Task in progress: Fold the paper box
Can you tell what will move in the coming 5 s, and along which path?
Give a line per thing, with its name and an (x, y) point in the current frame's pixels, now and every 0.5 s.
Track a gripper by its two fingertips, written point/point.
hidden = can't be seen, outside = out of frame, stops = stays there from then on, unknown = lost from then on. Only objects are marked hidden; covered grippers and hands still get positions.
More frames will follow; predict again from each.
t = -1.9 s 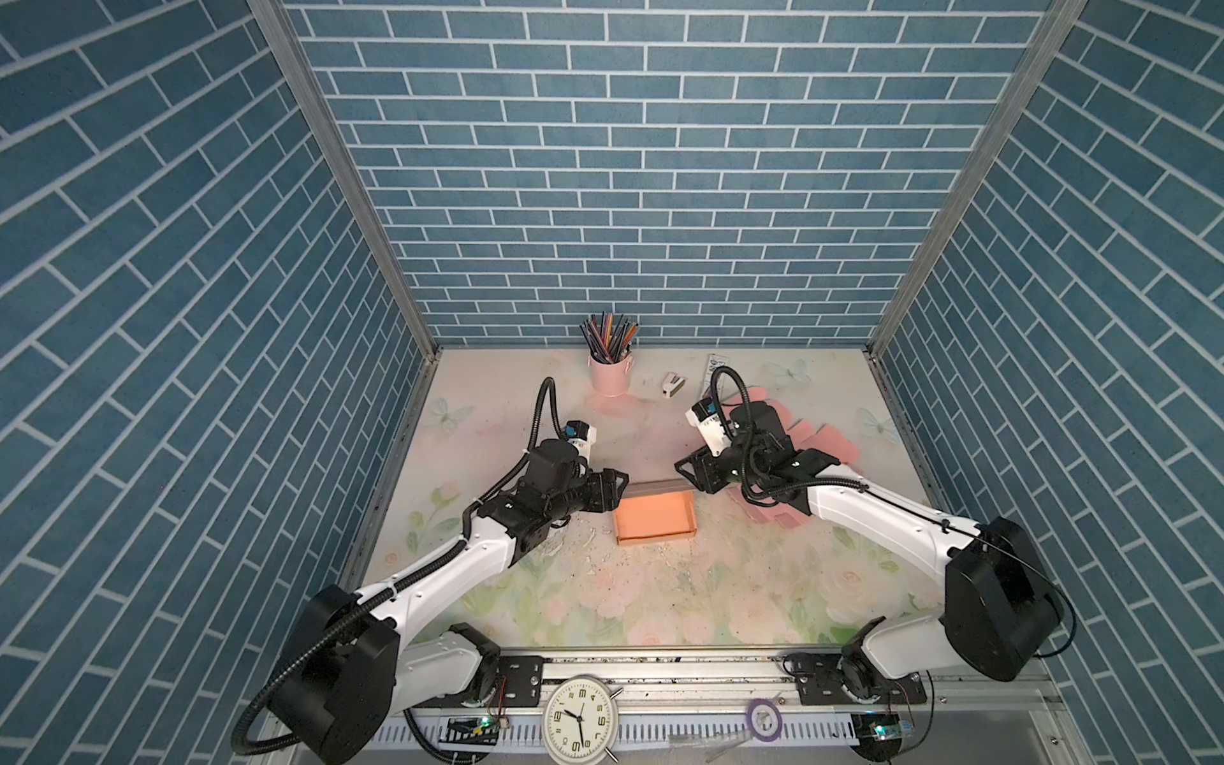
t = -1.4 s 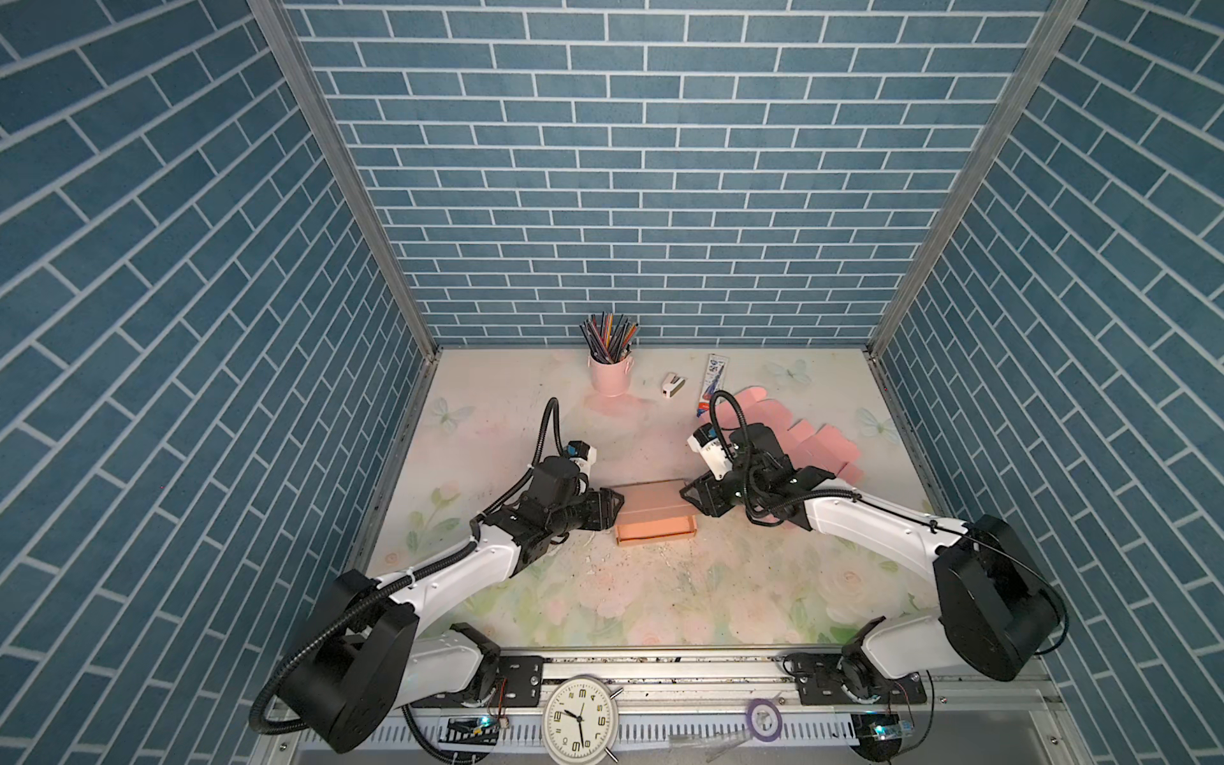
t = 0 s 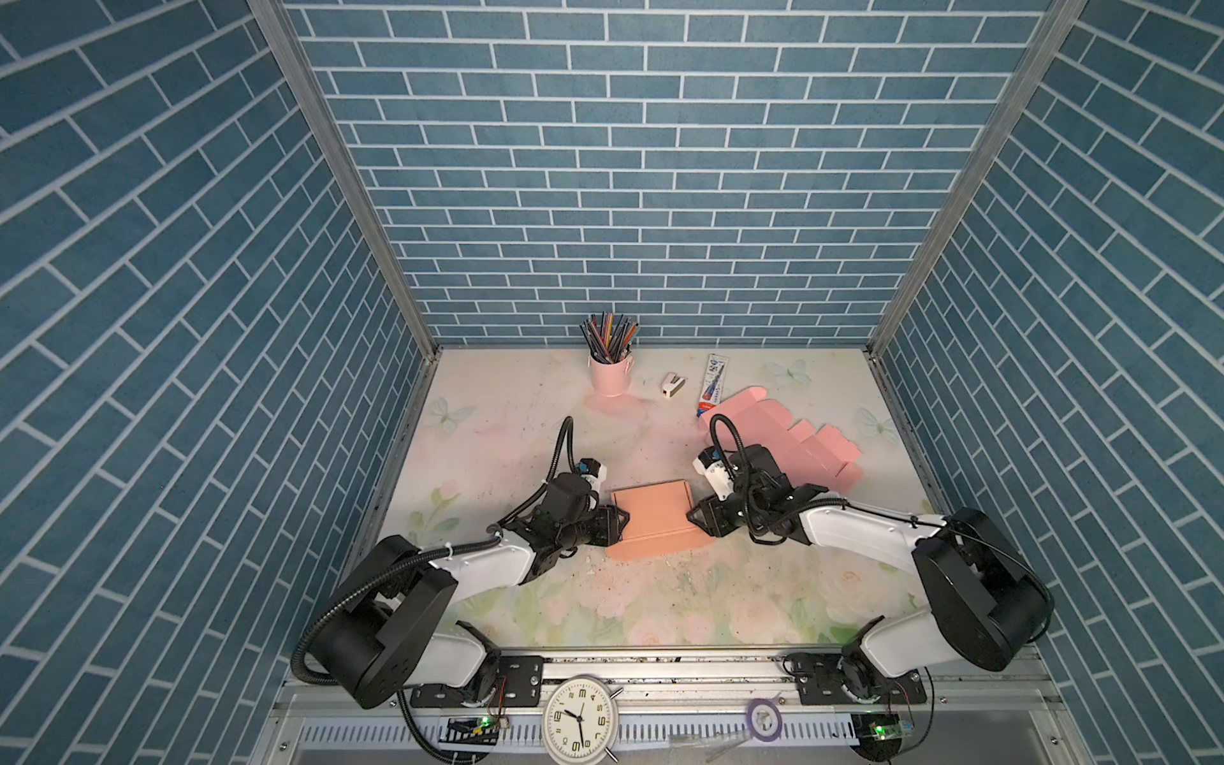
robot's left gripper: (609, 516)/(627, 518) (610, 515)/(626, 517) (604, 512)/(620, 513) (595, 516)/(618, 520) (602, 544)/(626, 550) (600, 551)/(625, 556) (606, 554)/(630, 560) (610, 555)/(632, 559) (608, 558)/(627, 562) stops
robot's right gripper: (688, 516)/(703, 509) (681, 519)/(695, 511) (675, 520)/(689, 512) (686, 527)/(702, 519) (681, 541)/(699, 531) (675, 546)/(694, 536) (668, 551)/(689, 541) stops

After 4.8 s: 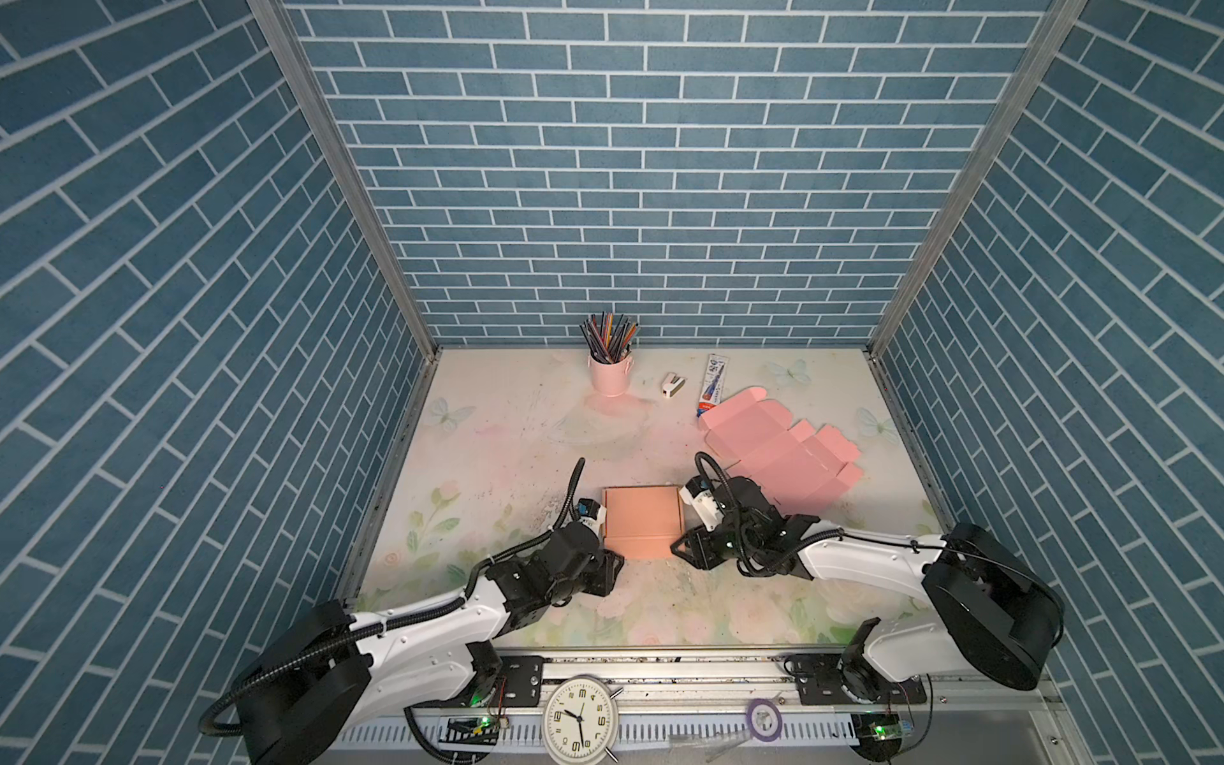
robot's left gripper: (605, 558)/(623, 561) (603, 555)/(619, 558) (601, 553)/(614, 556) (602, 546)/(616, 549) (595, 536)/(609, 539) (598, 528)/(615, 531) (606, 538)/(623, 542) stops

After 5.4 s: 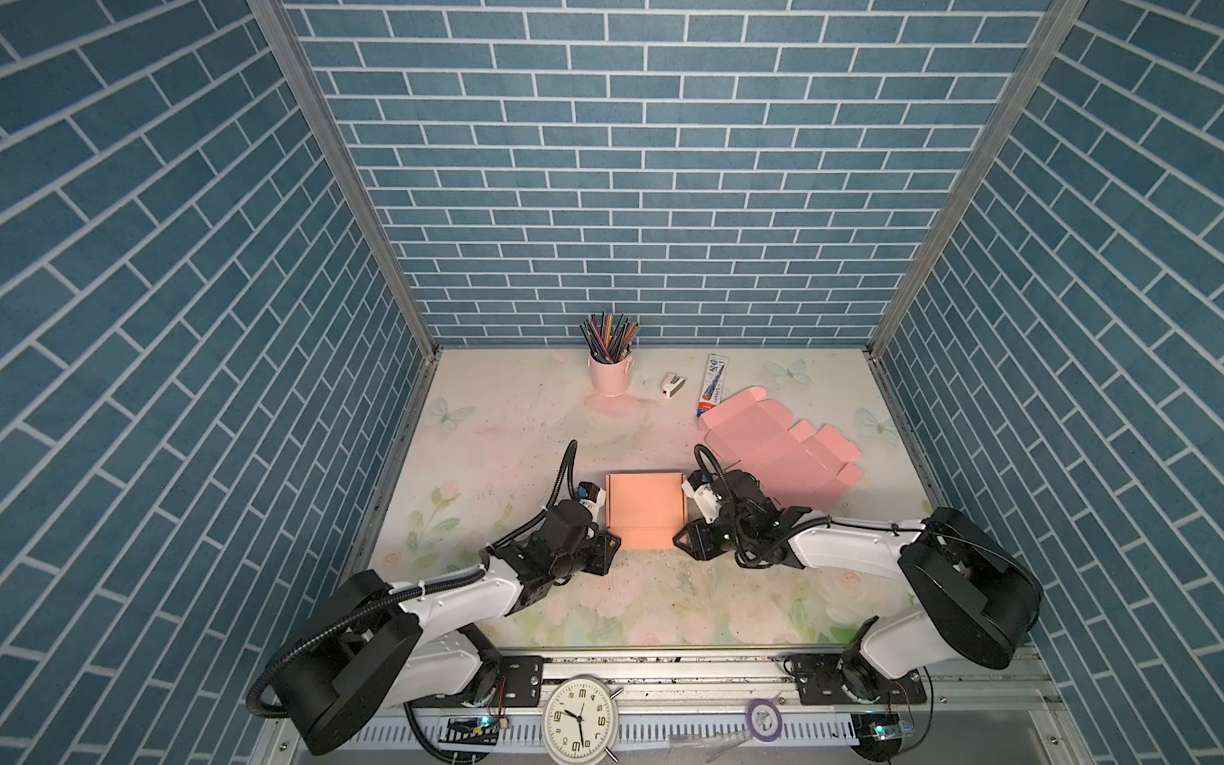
orange paper box: (646, 509) (645, 505) (646, 502) (648, 501) (648, 499) (648, 496) (648, 493) (648, 493) (649, 491) stops
robot's left gripper: (607, 540)/(620, 542) (608, 537)/(621, 539) (610, 536)/(623, 538) (612, 536)/(625, 539) (614, 535)/(626, 537) (614, 530)/(625, 532) (613, 525)/(624, 527) (612, 525)/(622, 527) (612, 520)/(623, 523) (617, 515)/(627, 517) (618, 510)/(628, 512)
robot's right gripper: (675, 540)/(690, 535) (674, 533)/(690, 527) (674, 530)/(688, 524) (672, 531)/(689, 524) (672, 531)/(689, 524) (672, 532)/(689, 525) (671, 525)/(689, 518) (673, 523)/(690, 516) (680, 513)/(701, 505) (665, 453)/(687, 446) (663, 459)/(684, 450)

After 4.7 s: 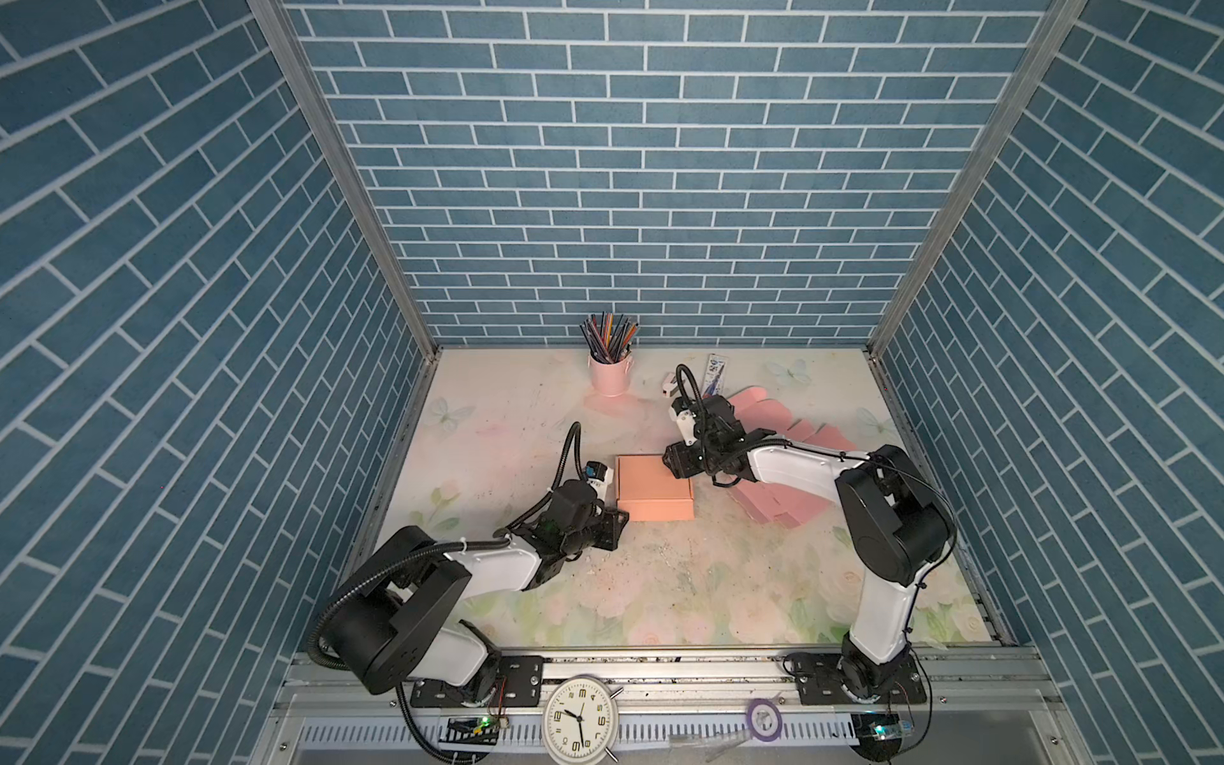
robot's left gripper: (617, 515)/(627, 516) (619, 506)/(629, 508) (617, 504)/(630, 506) (609, 499)/(624, 502) (613, 482)/(627, 483) (619, 486)/(632, 487) (624, 509)/(638, 509) (635, 537)/(653, 539) (610, 495)/(628, 495) (616, 481)/(633, 481) (624, 500)/(641, 501)
robot's right gripper: (664, 460)/(686, 452) (662, 457)/(683, 448) (662, 456)/(682, 447) (674, 458)/(696, 448) (695, 496)/(716, 491) (684, 491)/(702, 488) (672, 474)/(688, 471) (670, 466)/(687, 462) (694, 471)/(712, 465) (692, 518)/(705, 513) (689, 521)/(700, 517)

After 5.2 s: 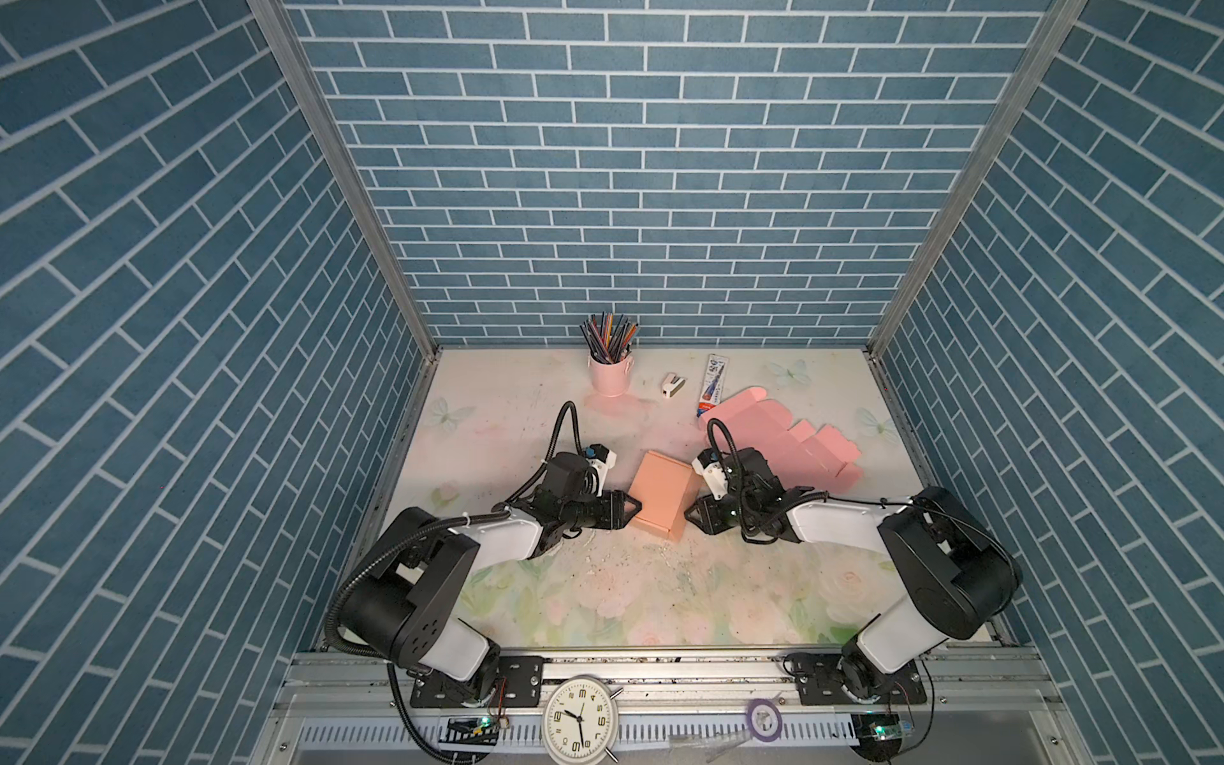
orange paper box: (662, 495) (648, 492) (643, 494) stops
robot's left gripper: (623, 505)/(641, 506) (622, 516)/(639, 518) (620, 522)/(637, 523) (613, 524)/(632, 525) (614, 528)/(632, 529) (615, 528)/(633, 529) (613, 537)/(634, 538) (592, 519)/(619, 517) (603, 489)/(623, 487) (609, 489)/(627, 487) (613, 488)/(630, 486)
robot's right gripper: (685, 515)/(697, 511) (677, 507)/(689, 503) (669, 504)/(680, 500) (678, 523)/(689, 519) (672, 525)/(681, 521) (665, 524)/(674, 520) (669, 529)/(678, 525) (681, 497)/(688, 495) (671, 477)/(677, 475) (661, 474)/(666, 472) (657, 474)/(662, 473)

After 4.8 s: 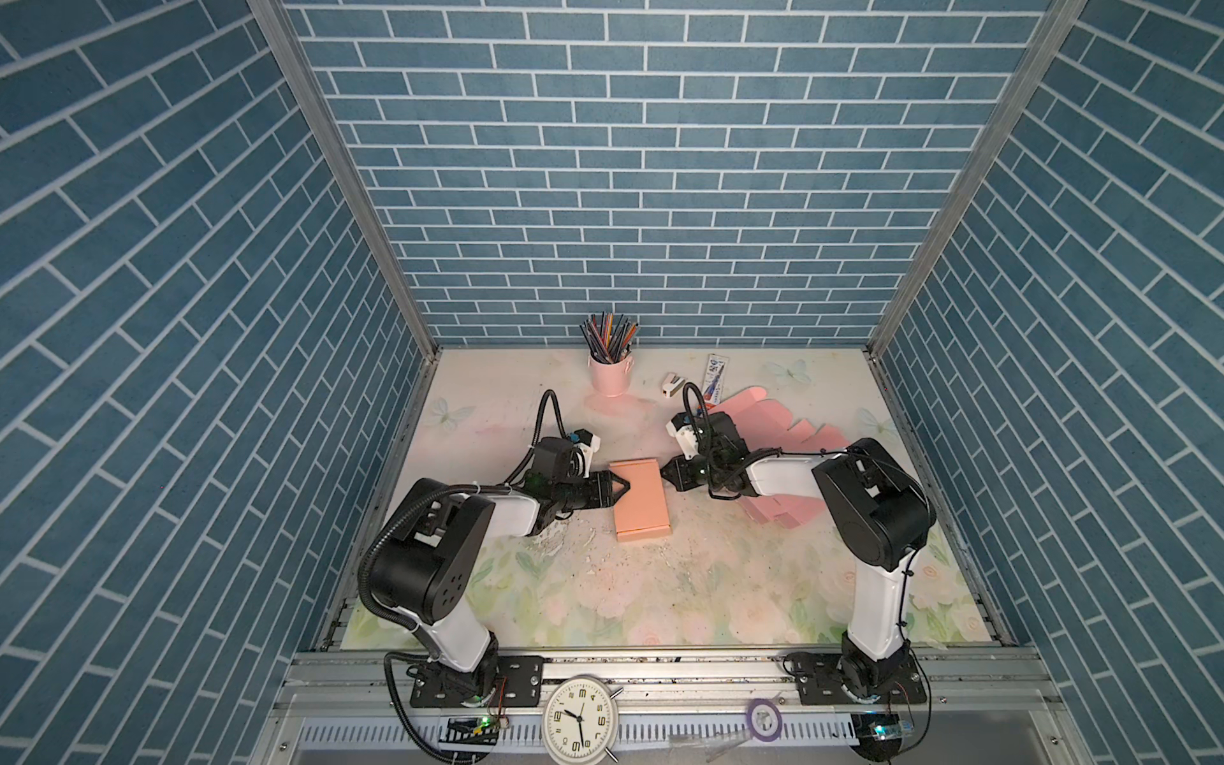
robot's left gripper: (612, 488)/(629, 486) (611, 488)/(631, 486) (603, 513)/(629, 512) (615, 529)/(639, 530) (616, 529)/(639, 529) (608, 524)/(635, 524) (616, 542)/(645, 550) (637, 569)/(664, 582) (634, 553)/(663, 563) (615, 532)/(641, 535) (597, 516)/(620, 515)
robot's right gripper: (659, 474)/(664, 473) (662, 480)/(667, 479) (678, 505)/(686, 502) (667, 523)/(674, 520) (665, 522)/(673, 519) (672, 528)/(682, 524) (668, 480)/(689, 472) (642, 462)/(664, 455) (635, 462)/(653, 456) (643, 480)/(658, 475) (647, 489)/(662, 484)

